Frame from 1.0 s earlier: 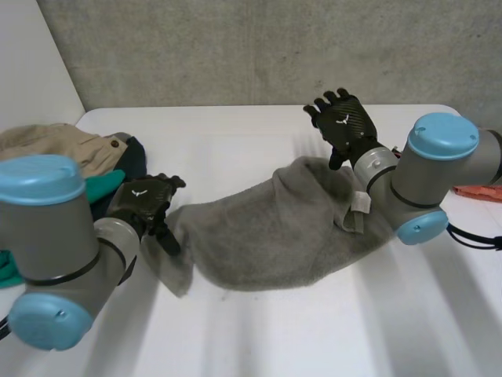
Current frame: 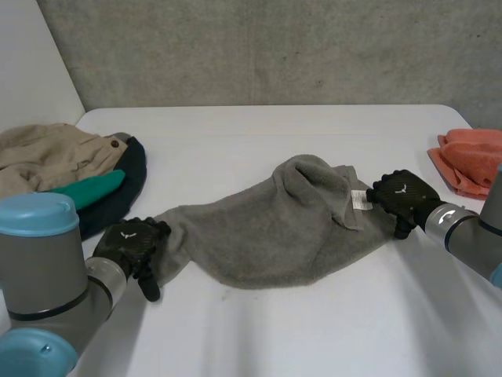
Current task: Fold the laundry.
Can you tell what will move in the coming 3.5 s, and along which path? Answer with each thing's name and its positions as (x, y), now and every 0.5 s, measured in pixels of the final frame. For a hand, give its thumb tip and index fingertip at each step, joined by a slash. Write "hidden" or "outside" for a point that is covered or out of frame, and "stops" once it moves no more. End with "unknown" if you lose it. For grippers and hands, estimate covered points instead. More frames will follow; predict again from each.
gray towel: (271, 228) (275, 223) (273, 220) (276, 221) (277, 220) (261, 173) (249, 72) (249, 121)
left robot hand: (154, 298)/(168, 231) (154, 276)/(166, 215) (155, 253)/(166, 204) (163, 243)/(173, 195) (163, 240)/(173, 207) (88, 141)/(89, 117) outside (135, 213)/(139, 198)
right robot hand: (400, 236)/(369, 196) (392, 219)/(369, 186) (391, 209)/(369, 180) (395, 210)/(377, 188) (398, 210)/(382, 189) (481, 102)/(472, 85) outside (402, 187)/(391, 168)

